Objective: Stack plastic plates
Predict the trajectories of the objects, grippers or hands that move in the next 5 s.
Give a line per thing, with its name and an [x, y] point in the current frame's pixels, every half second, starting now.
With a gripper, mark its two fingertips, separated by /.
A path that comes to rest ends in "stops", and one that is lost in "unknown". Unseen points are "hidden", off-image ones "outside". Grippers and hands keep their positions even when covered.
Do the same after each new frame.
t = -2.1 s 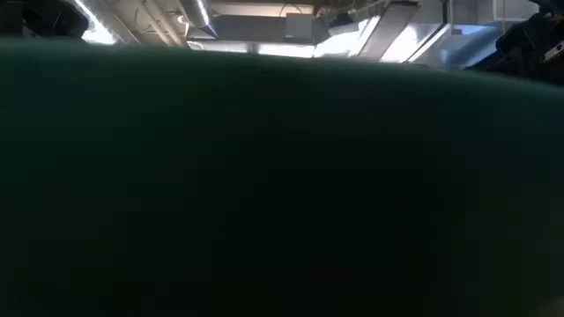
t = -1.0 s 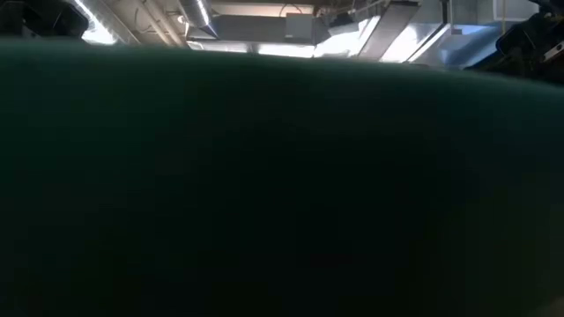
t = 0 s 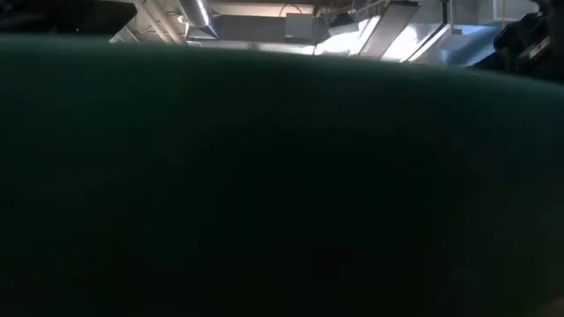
large green plate: [282, 181] [282, 180] [282, 179] [282, 179] [282, 179] [282, 179] [290, 189] [299, 194] [302, 175] [295, 161] [295, 173]
robot's left gripper: [135, 6]/[135, 6] outside [138, 13]/[137, 13] [140, 5]/[140, 5] outside outside outside outside [163, 0]/outside [163, 0]/outside [165, 4]/[165, 4]
robot's right gripper: [440, 84]/[440, 84] [404, 97]/[404, 97] [342, 127]/[342, 127] [319, 159]/[315, 164] [312, 171]/[310, 174] [300, 186]/[301, 188] [303, 191]/[303, 191] [297, 155]/[297, 155] [305, 89]/[305, 89] [309, 106]/[309, 106] [313, 144]/[313, 144]

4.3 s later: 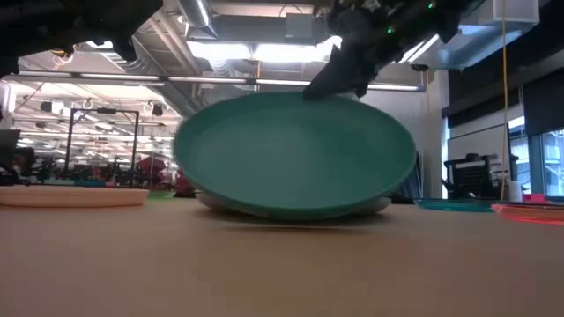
large green plate: [295, 156] [295, 168] [295, 180] [295, 188] stops
magenta plate: hidden hidden hidden hidden hidden hidden hidden hidden hidden [533, 207] [368, 115]
robot's right gripper: [306, 97]/[306, 97] [312, 124]/[312, 124] [313, 159]/[313, 159] [311, 178]/[312, 177] [341, 131]/[340, 134] [470, 105]/[460, 114] outside outside outside [524, 191]/[523, 191] [373, 125]/[373, 125]

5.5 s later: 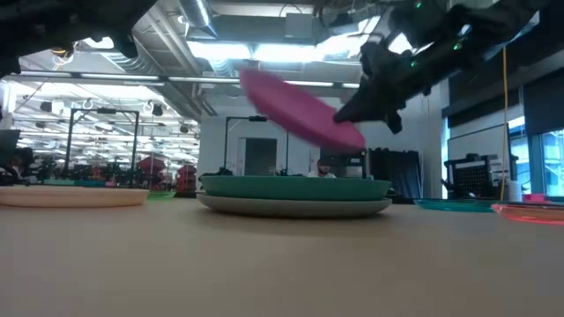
magenta plate: [302, 111] [297, 154] [294, 162] [292, 171] hidden hidden hidden hidden hidden hidden hidden
robot's left gripper: outside outside outside [166, 10]/[165, 8] [184, 32]/[180, 24] [169, 60]/[160, 51] [9, 85]/outside outside outside outside outside
robot's right gripper: [335, 120]/[335, 120] [329, 158]/[329, 159] [327, 160]/[327, 160] [324, 175]/[324, 175] [318, 151]/[322, 157] [361, 87]/[348, 99] [361, 109]/[352, 116] [356, 109]/[349, 115] [354, 126]/[347, 130] stops

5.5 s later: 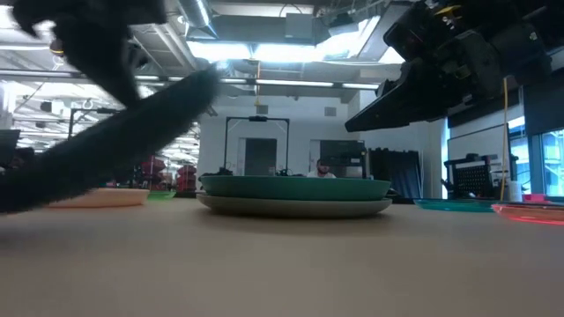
dark navy plate: [101, 146] [231, 111] [272, 101] [286, 130] [287, 145] [289, 169] [290, 180] stops
robot's left gripper: [145, 113]/[145, 112] [213, 100]/[213, 99] [246, 89]/[246, 89] [256, 127]/[257, 127] [258, 144]/[258, 144] [253, 140]/[256, 139] [165, 129]/[164, 127] [94, 144]/[90, 144] [60, 191]/[54, 194] [58, 194]/[52, 197] [55, 200]/[49, 203]
robot's right gripper: [354, 126]/[347, 129] [350, 124]/[345, 127] [363, 84]/[359, 89] [373, 89]/[369, 95] stops

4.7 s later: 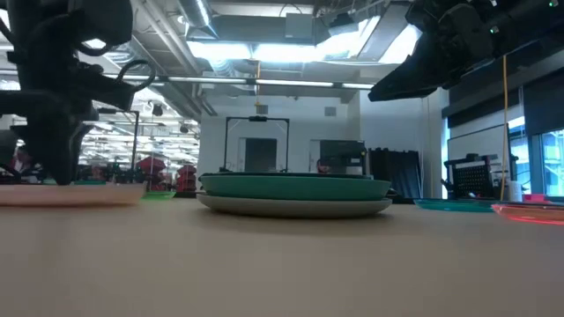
large green plate: [295, 188] [295, 188] [295, 188] [295, 188] [295, 188] [295, 188] [295, 188] [295, 188] [301, 188] [306, 188] [308, 188]
peach plate: [65, 195] [63, 196] [119, 170] [175, 144] [235, 124] [272, 131] [282, 159] hidden hidden hidden hidden
robot's left gripper: [69, 179]/[64, 182] [55, 205]/[49, 208] [83, 190]/[82, 190] [162, 130]/[161, 130] [234, 79]/[233, 79] [260, 122]/[260, 122] [261, 146]/[260, 147] [210, 153]/[204, 154] [222, 173]/[221, 173] [222, 125]/[216, 121] [214, 106]/[208, 99]
robot's right gripper: [372, 93]/[370, 98] [372, 93]/[370, 98] [371, 93]/[369, 97] [371, 93]/[369, 98] [371, 93]/[369, 98] [371, 93]/[370, 98] [371, 94]/[370, 98] [371, 93]/[369, 98] [371, 92]/[369, 97] [373, 90]/[373, 93] [420, 161]/[423, 156]

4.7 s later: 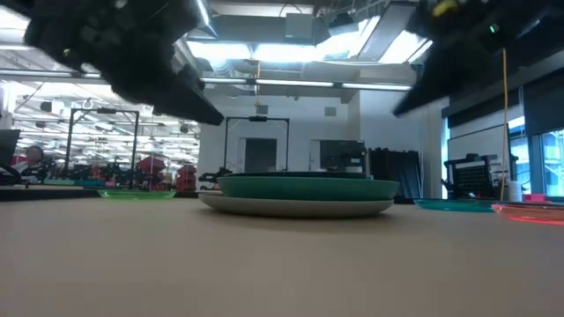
translucent teal plate: [459, 205] [459, 205] [459, 205] [435, 192] [412, 178] [388, 165] [341, 118] [319, 132] [307, 154] hidden hidden
robot's left gripper: [219, 119]/[211, 113] [215, 108]/[211, 101] [216, 108]/[211, 102] stops
robot's right gripper: [394, 113]/[393, 113] [430, 182]/[436, 179] [433, 202]/[440, 199] [440, 206]/[442, 205] [429, 195]/[429, 195] [380, 141]/[380, 141] [346, 77]/[346, 78] [320, 116]/[320, 116] [316, 146]/[316, 146] [315, 137]/[315, 138] [385, 110]/[381, 115]

